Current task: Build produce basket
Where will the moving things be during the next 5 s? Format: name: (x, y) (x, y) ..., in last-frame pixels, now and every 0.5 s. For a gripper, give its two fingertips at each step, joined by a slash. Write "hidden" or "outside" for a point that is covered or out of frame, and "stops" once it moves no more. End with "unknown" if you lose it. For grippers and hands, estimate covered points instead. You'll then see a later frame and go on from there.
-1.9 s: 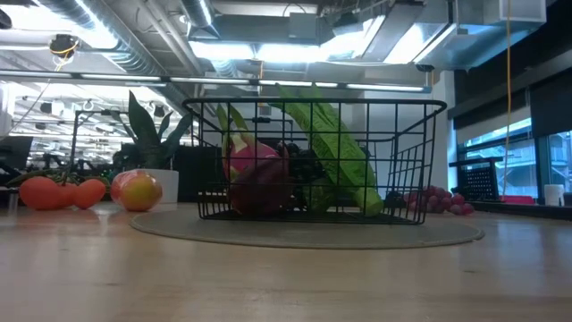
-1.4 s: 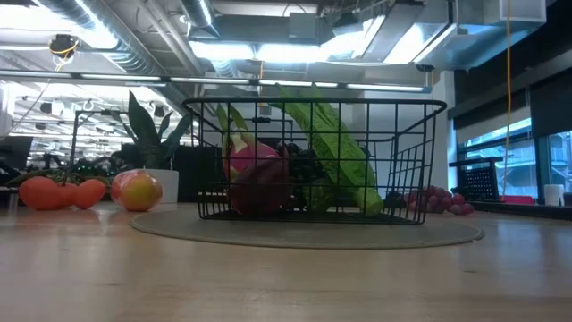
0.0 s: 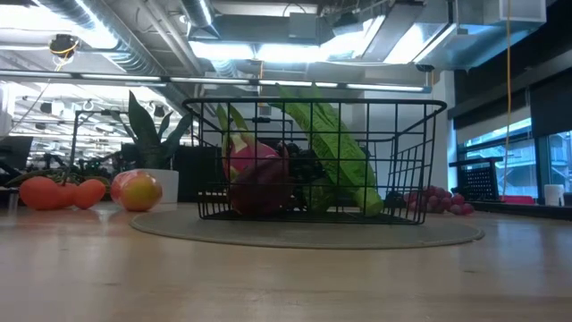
dark eggplant with green cap: hidden hidden (215, 72) (239, 115) (237, 130) (238, 131) (240, 132) (240, 132) (226, 148) (213, 165) (213, 165)
black wire basket: (314, 160) (314, 160) (314, 160) (313, 160) (311, 160) (308, 160) (306, 160) (306, 160) (303, 160) stops
round grey placemat: (307, 228) (307, 228) (307, 228) (306, 228) (304, 228) (301, 228) (299, 228) (299, 228) (294, 228) stops
robot's left gripper: outside (85, 41)/outside (234, 71)/(253, 44) (236, 117)/(258, 98) (229, 137)/(253, 121) (234, 136)/(258, 116) (234, 136)/(258, 116) (233, 136)/(258, 117) (226, 140)/(260, 116) (257, 99)/(285, 68) (234, 61)/(254, 35)

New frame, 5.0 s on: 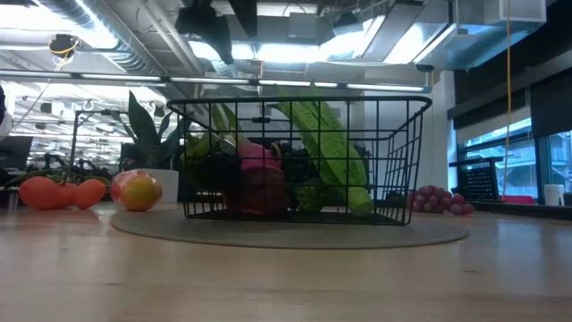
dark eggplant with green cap: (213, 165) (213, 165) (213, 165) (213, 165) (220, 165) (229, 165) stops
black wire basket: (299, 160) (299, 160) (299, 160) (299, 160) (307, 160) (315, 160) stops
round grey placemat: (290, 228) (290, 228) (290, 228) (290, 228) (298, 228) (309, 228) stops
robot's left gripper: (234, 61)/(254, 35) (189, 63)/(207, 47) (122, 83)/(131, 79) (124, 135)/(126, 138) (159, 138)/(162, 133) (173, 136)/(179, 124) (128, 114)/(147, 104) (92, 107)/(128, 105) (83, 110)/(120, 113) (56, 134)/(92, 144) (62, 140)/(96, 152)
robot's right gripper: outside outside/(375, 7) (380, 40)/(377, 49) (378, 102)/(376, 108) (370, 146)/(370, 147) (369, 149)/(370, 148) (371, 98)/(371, 100) (373, 69)/(369, 74) stops

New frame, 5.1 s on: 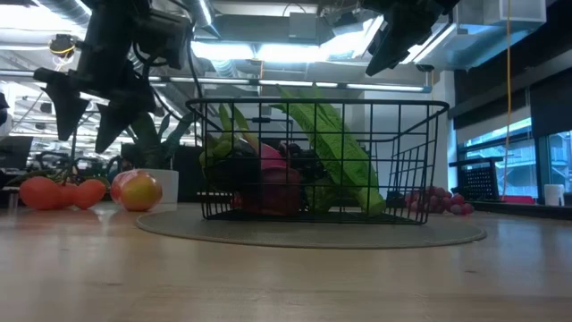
tomatoes on the vine: (61, 191) (61, 191) (61, 191) (59, 191) (58, 190) (94, 155) (156, 97) (225, 54) (299, 92) (316, 143) (320, 162)
robot's left gripper: (63, 140)/(96, 152) (69, 139)/(99, 152) (52, 157)/(87, 171) (62, 166)/(85, 175) (70, 170)/(75, 171) (77, 158)/(77, 158) (111, 78)/(111, 78) (236, 26)/(236, 26) (313, 65)/(313, 65) (325, 113)/(325, 113) (325, 130)/(325, 130)
robot's right gripper: (374, 67)/(370, 73) (371, 65)/(367, 71) (368, 64)/(364, 69) (368, 64)/(365, 69) (368, 64)/(365, 69) (369, 64)/(365, 69) (376, 45)/(371, 51) (377, 42)/(373, 48) (398, 40)/(391, 47) (404, 43)/(397, 51) (404, 43)/(397, 51)

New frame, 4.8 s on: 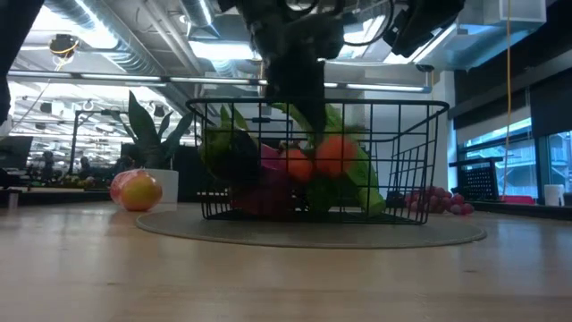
tomatoes on the vine: (318, 158) (324, 173) (335, 198) stops
robot's left gripper: (325, 127)/(325, 127) (323, 131)/(325, 129) (318, 103)/(322, 99) (285, 9)/(288, 1) outside outside outside outside outside outside outside
robot's right gripper: (404, 43)/(397, 51) (404, 43)/(397, 51) (423, 9)/(414, 19) outside outside outside outside outside outside outside outside

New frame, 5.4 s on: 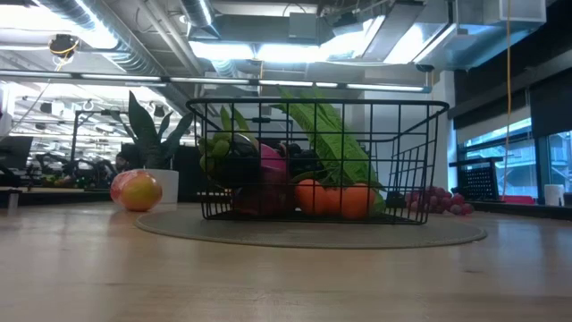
orange fruit cluster with leaves: hidden (426, 2) (376, 96) (327, 131) (326, 160) (326, 177) stops
robot's left gripper: outside outside outside outside outside outside (160, 35)/(169, 30) (123, 76)/(133, 76) (122, 104)/(134, 105) (128, 109)/(139, 111) (133, 111)/(140, 112)
robot's right gripper: outside outside (380, 58)/(380, 58) (322, 88)/(322, 88) (332, 119)/(331, 119) (331, 106)/(322, 108) (331, 37)/(322, 42) (371, 5)/(361, 16) (384, 27)/(374, 35) (370, 34)/(362, 41) (354, 28)/(347, 35)

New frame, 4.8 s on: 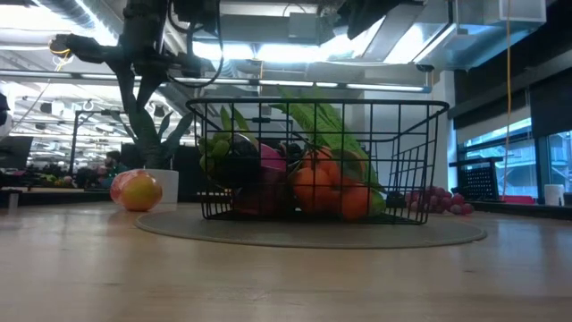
red-yellow mango: (137, 191) (137, 191) (137, 191) (137, 191) (136, 191) (132, 191) (130, 191) (127, 191) (124, 186) (133, 148) (194, 67)
robot's left gripper: (132, 112)/(139, 112) (133, 111)/(140, 112) (124, 125)/(147, 128) (115, 129)/(161, 133) (111, 174)/(160, 174) (111, 189)/(155, 187) (115, 189)/(150, 188) (115, 188)/(149, 188) (115, 187)/(147, 188) (116, 159)/(145, 157) (186, 57)/(203, 38)
robot's right gripper: (360, 31)/(352, 37) (353, 28)/(345, 34) (353, 28)/(345, 34) (352, 28)/(345, 34) (350, 27)/(343, 33) stops

